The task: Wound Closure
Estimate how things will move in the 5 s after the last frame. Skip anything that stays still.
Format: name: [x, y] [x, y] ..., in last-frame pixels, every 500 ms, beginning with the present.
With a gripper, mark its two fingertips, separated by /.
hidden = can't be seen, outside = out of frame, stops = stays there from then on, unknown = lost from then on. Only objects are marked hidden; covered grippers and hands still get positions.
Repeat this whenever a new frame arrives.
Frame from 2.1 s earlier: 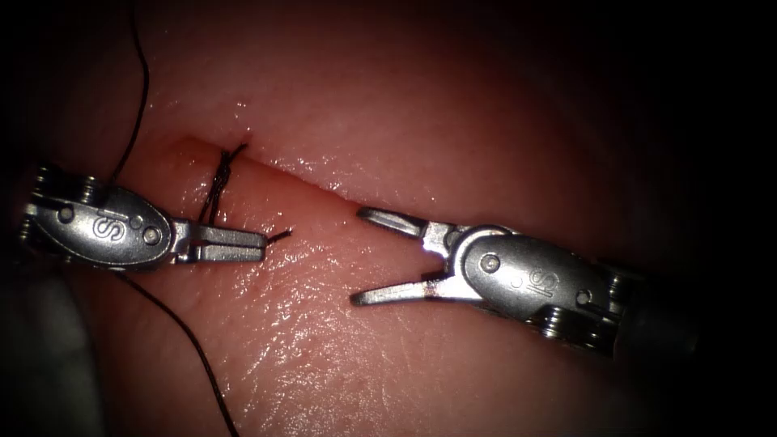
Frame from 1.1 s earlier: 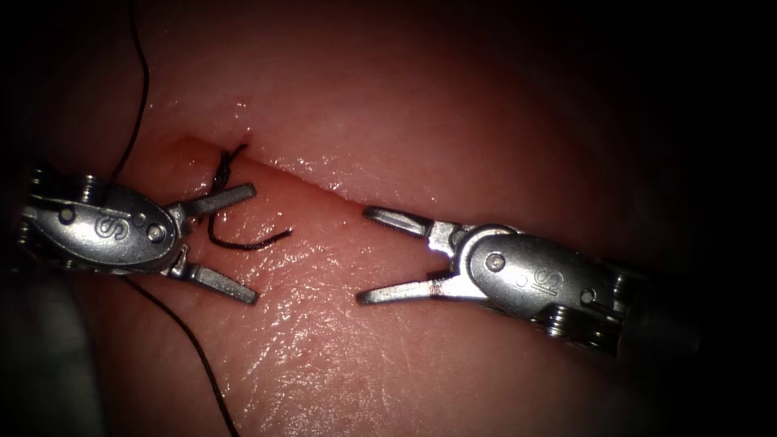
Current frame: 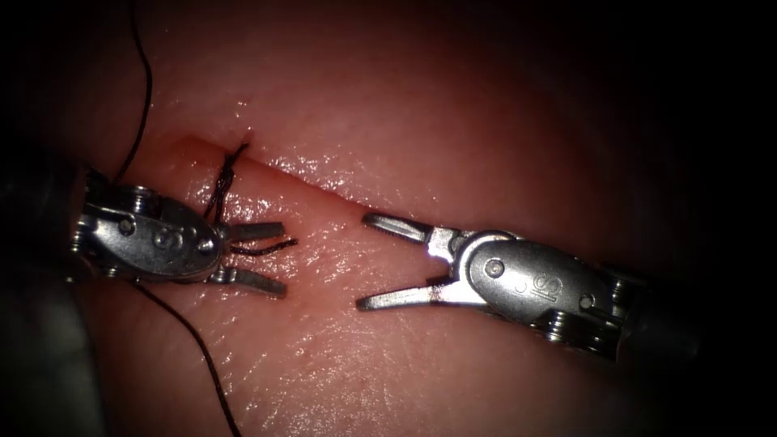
short black suture tail: [246, 249] [245, 248] [216, 230] [205, 235] [204, 244] [206, 248] [207, 250] [210, 252] [213, 255] [217, 257] [218, 259]
left gripper: [283, 228]/[285, 291] [290, 246]/[290, 262] [259, 229]/[258, 244] [249, 234]/[247, 250] [247, 242]/[244, 258] [246, 247]/[243, 262] [247, 247]/[245, 263] [251, 250]/[248, 265] [255, 252]/[253, 268] [260, 255]/[258, 271] [263, 257]/[261, 274]
right gripper: [363, 220]/[357, 305] [363, 225]/[357, 310] [358, 226]/[352, 311] [335, 219]/[331, 303] [298, 205]/[299, 287] [258, 189]/[260, 269] [197, 182]/[202, 258] [171, 181]/[177, 253] [156, 177]/[163, 249] [142, 173]/[149, 246] [130, 173]/[138, 235]

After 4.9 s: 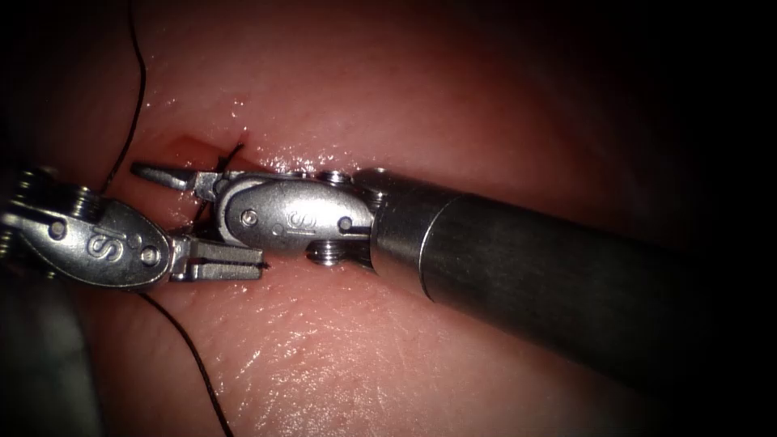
short black suture tail: [218, 259] [219, 263] [236, 279] [276, 308] [316, 337] [437, 418] [447, 415] [434, 404] [411, 397] [376, 392] [373, 392]
left gripper: [262, 256]/[261, 273] [263, 261]/[261, 276] [279, 278]/[277, 294] [319, 314]/[316, 330] [358, 350]/[356, 367] [478, 432]/[475, 435] [492, 424]/[489, 435] [461, 399]/[460, 430] [419, 381]/[417, 433] [371, 367]/[365, 435] [341, 358]/[336, 434]
right gripper: [131, 168]/[140, 242] [129, 189]/[132, 217] [165, 188]/[164, 210] [256, 162]/[250, 217] [347, 136]/[336, 225] [407, 125]/[391, 211] [407, 132]/[391, 218] [409, 137]/[393, 224] [410, 139]/[393, 226] [410, 142]/[393, 228] [409, 147]/[392, 233]

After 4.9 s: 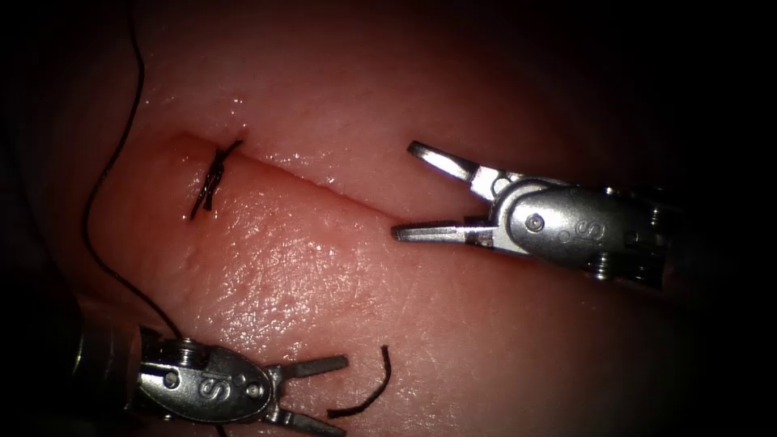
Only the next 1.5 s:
short black suture tail: [373, 392] [376, 392] [384, 391] [392, 390]
left gripper: [347, 362]/[344, 433] [314, 344]/[306, 435] [289, 318]/[281, 426] [264, 293]/[255, 415]

